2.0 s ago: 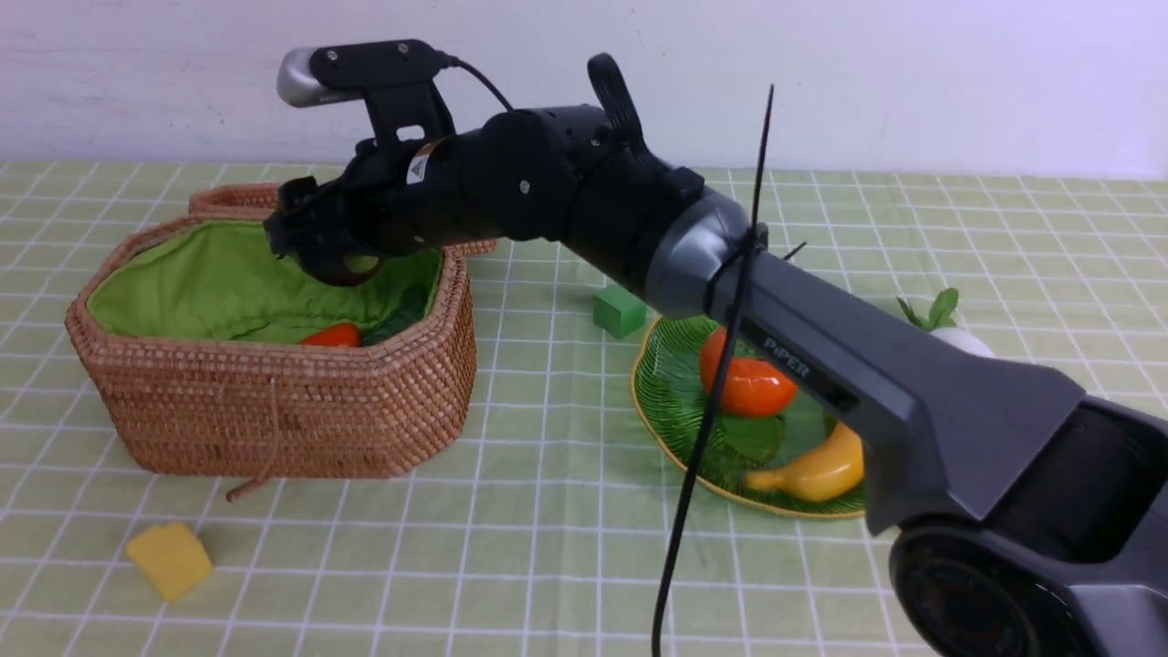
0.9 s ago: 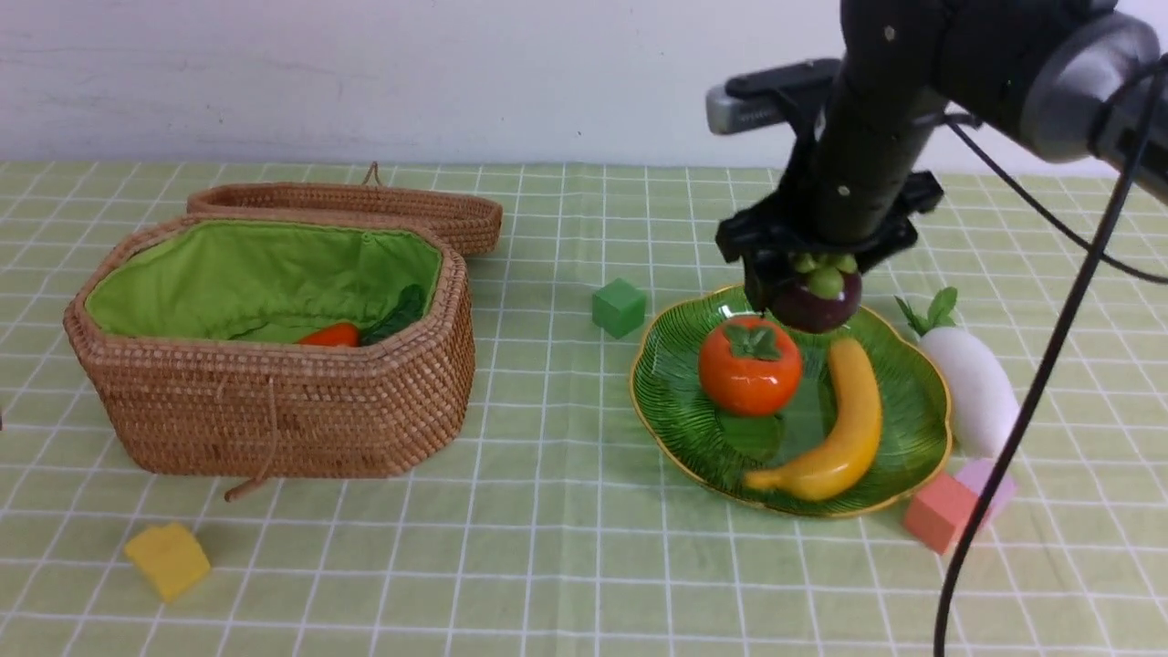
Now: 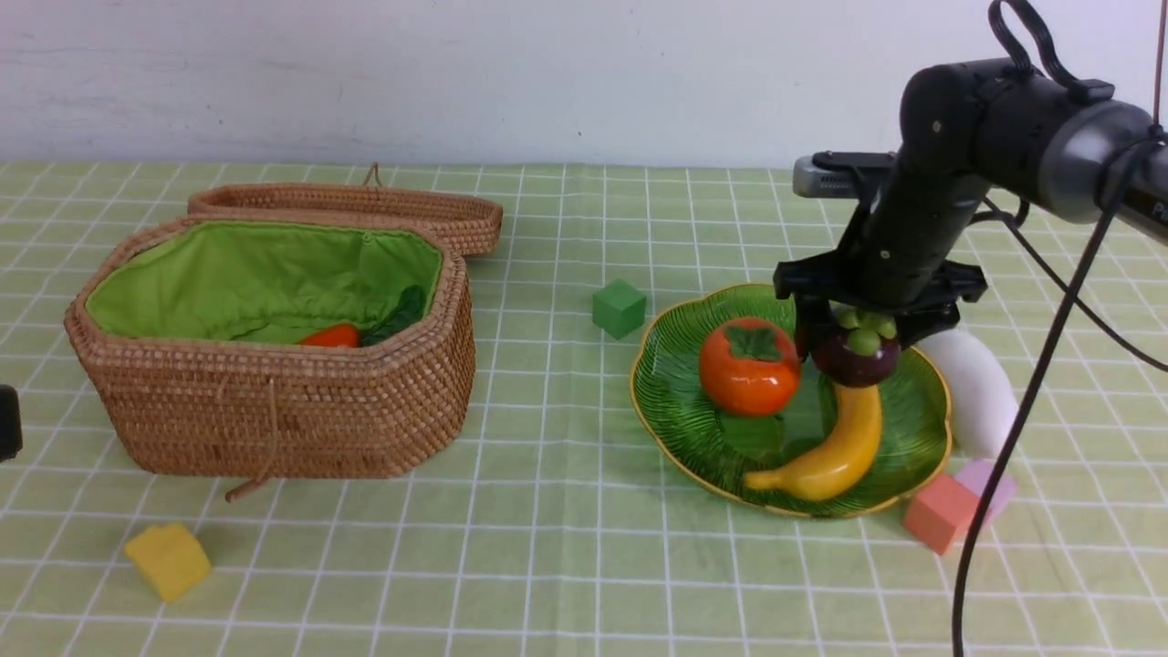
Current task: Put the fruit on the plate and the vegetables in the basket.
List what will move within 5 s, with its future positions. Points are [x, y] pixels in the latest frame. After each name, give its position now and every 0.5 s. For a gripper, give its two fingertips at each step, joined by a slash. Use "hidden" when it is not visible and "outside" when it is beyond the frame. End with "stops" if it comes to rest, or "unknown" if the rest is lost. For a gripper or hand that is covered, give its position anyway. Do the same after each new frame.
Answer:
dark purple mangosteen: [858, 350] [819, 398] [787, 423] stops
white radish with green leaves: [969, 381] [969, 381] [969, 381] [972, 383] [984, 389] [993, 392] [1002, 395] [781, 342] [503, 273] [282, 220] [288, 223]
robot's left gripper: outside/[3, 415] [2, 411]/[6, 413] [111, 498]/[115, 501] [149, 423]/[153, 429] [150, 427]/[155, 433] [151, 431]/[156, 438] [146, 448]/[151, 456] [148, 493]/[153, 501] outside outside outside
robot's right gripper: [802, 345]/[880, 344] [878, 271]/[959, 260] [1017, 322]/[1102, 332] [939, 336]/[1013, 354] [929, 356]/[1001, 374] [938, 379]/[1011, 392] [945, 386]/[1008, 396] [997, 277]/[1074, 283] [506, 169]/[579, 158] [191, 183]/[262, 140] [213, 203]/[278, 158]

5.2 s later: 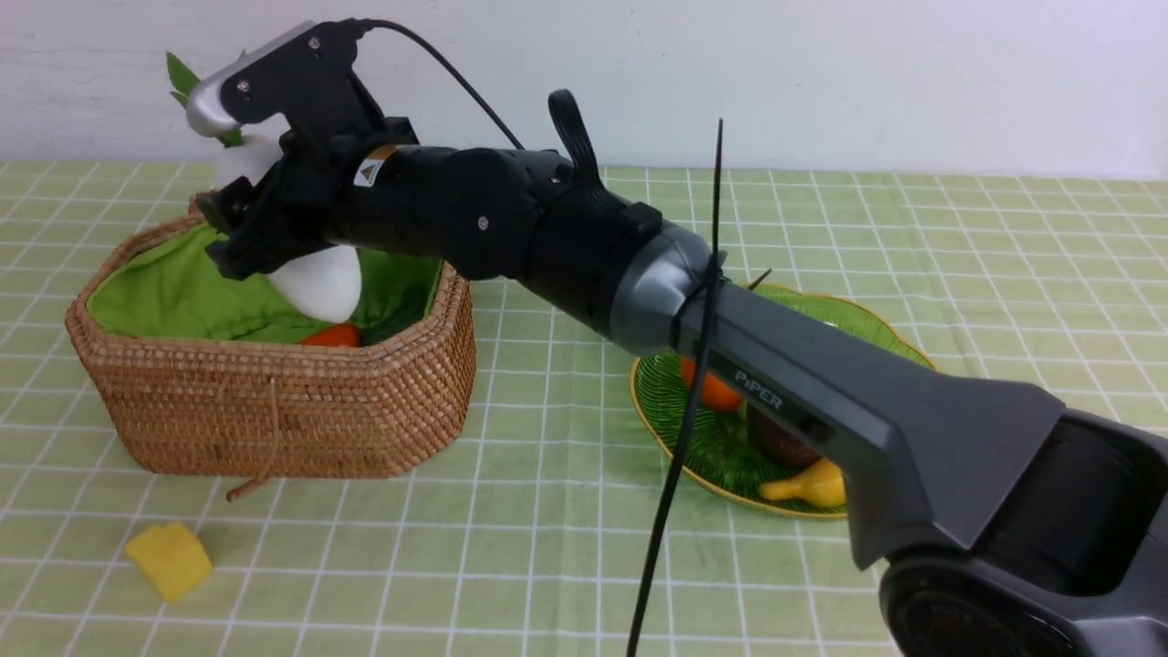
white radish with green leaves: [290, 224] [297, 261] [303, 297] stops
robot's left gripper: outside outside outside [40, 580]/[40, 580] [104, 622]/[104, 622] [108, 629]/[109, 629] [107, 628]/[110, 630] [107, 628]/[110, 631] [106, 627]/[112, 633] [105, 626]/[112, 633] [8, 612]/[8, 612]
robot's right gripper: [216, 203]/[280, 157] [226, 207]/[289, 159] [494, 173]/[495, 172] [807, 360]/[810, 359] [930, 548]/[933, 546] outside [1103, 556]/[1103, 556] outside stops

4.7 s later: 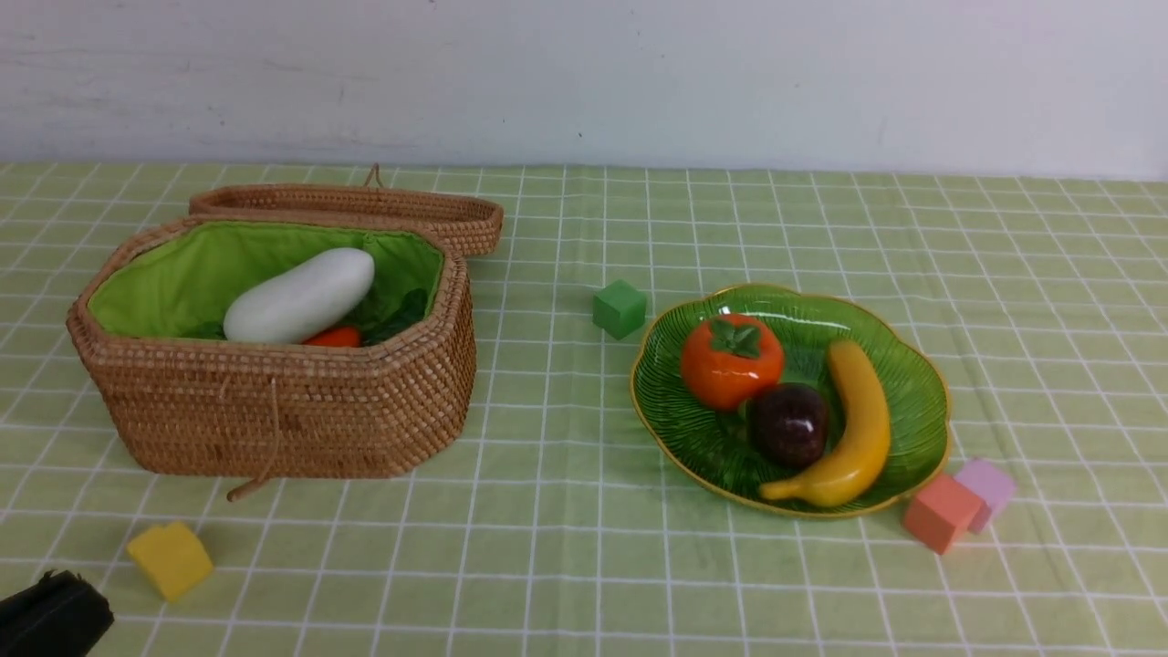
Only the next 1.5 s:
robot's left gripper: [89, 605]/[96, 610] outside outside outside

